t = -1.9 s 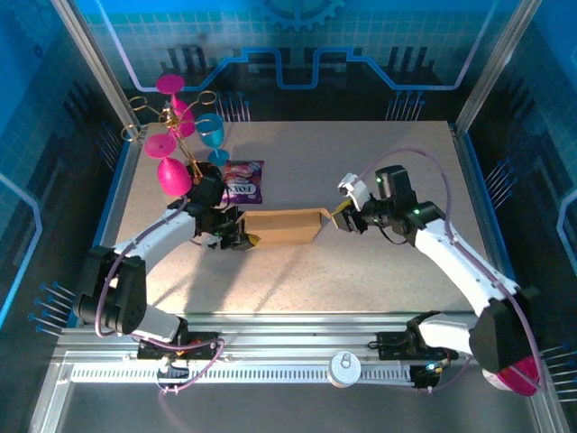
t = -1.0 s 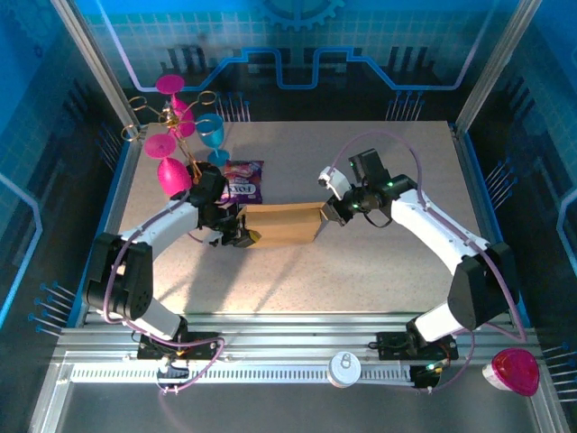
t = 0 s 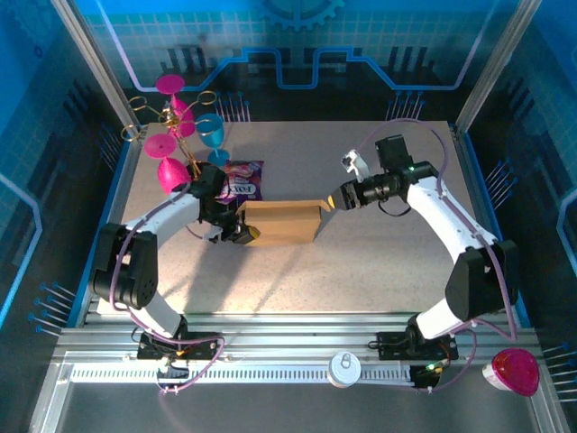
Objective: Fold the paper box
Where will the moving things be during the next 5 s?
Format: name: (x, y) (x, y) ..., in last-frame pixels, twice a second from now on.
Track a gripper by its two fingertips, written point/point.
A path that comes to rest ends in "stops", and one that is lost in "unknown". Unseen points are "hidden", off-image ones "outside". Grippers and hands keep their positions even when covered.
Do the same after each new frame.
robot's left gripper: (256, 237)/(255, 226) (255, 235)/(255, 224) (255, 234)/(255, 223) (255, 234)/(255, 223) (256, 234)/(256, 223) (256, 234)/(256, 223) (244, 246)/(246, 216) (214, 221)/(221, 207) (227, 215)/(237, 214) (232, 218)/(242, 221) (234, 216)/(242, 219)
robot's right gripper: (330, 202)/(338, 198) (326, 208)/(333, 205) (325, 207)/(327, 206) (324, 207)/(324, 207) (322, 207)/(322, 207) (321, 212)/(321, 212) (321, 212)/(321, 212) (319, 209)/(319, 209) stops

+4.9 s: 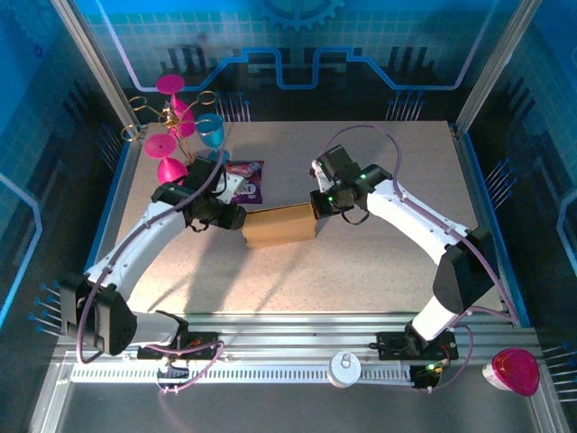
robot's left gripper: (232, 217)/(242, 220) (238, 216)/(241, 217) (240, 216)/(242, 216) (242, 219)/(244, 218) (243, 219)/(244, 219) (243, 220)/(244, 219) (243, 221)/(244, 221) stops
robot's right gripper: (316, 209)/(317, 209) (317, 209)/(317, 209) (317, 209)/(317, 209) (317, 208)/(317, 208) (317, 208)/(318, 208) (317, 208)/(317, 208) (318, 209)/(318, 209) (317, 210)/(318, 210) (313, 203)/(327, 205) (321, 204)/(327, 223) (317, 204)/(320, 223)

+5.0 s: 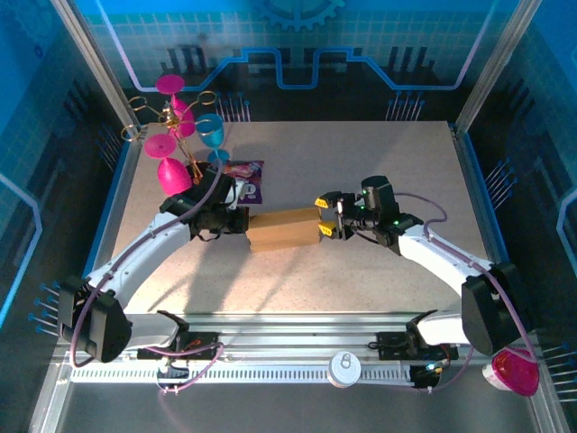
brown cardboard box: (284, 229) (285, 230) (285, 231) (285, 231) (285, 230) (285, 229) (286, 228) (291, 229) (295, 243) (297, 248) (297, 248)
robot's left gripper: (245, 225)/(246, 225) (238, 229)/(250, 230) (230, 232)/(242, 220) (242, 235)/(244, 215) (250, 233)/(251, 217) (251, 230)/(251, 225) (251, 227)/(251, 227) (257, 236)/(258, 231) (254, 271)/(258, 261) (189, 245)/(208, 217) (140, 252)/(172, 236)
robot's right gripper: (317, 204)/(320, 223) (316, 208)/(319, 221) (316, 209)/(318, 221) (317, 210)/(319, 221) (317, 210)/(319, 221) (318, 213)/(319, 221) (320, 216)/(321, 220) (326, 220)/(329, 225) (342, 251)/(349, 259) (388, 195)/(419, 211) (399, 213)/(434, 216)

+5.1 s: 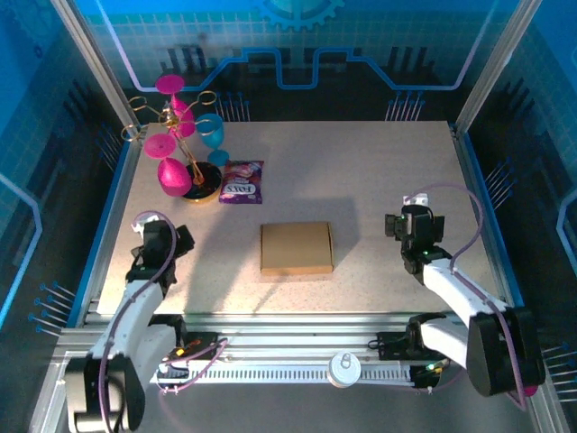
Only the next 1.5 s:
robot's left gripper: (148, 247)/(179, 233) (173, 214)/(202, 207) (179, 203)/(208, 200) (184, 203)/(213, 201)
robot's right gripper: (397, 216)/(431, 218) (380, 207)/(411, 205) (379, 204)/(410, 202) (379, 200)/(410, 199)

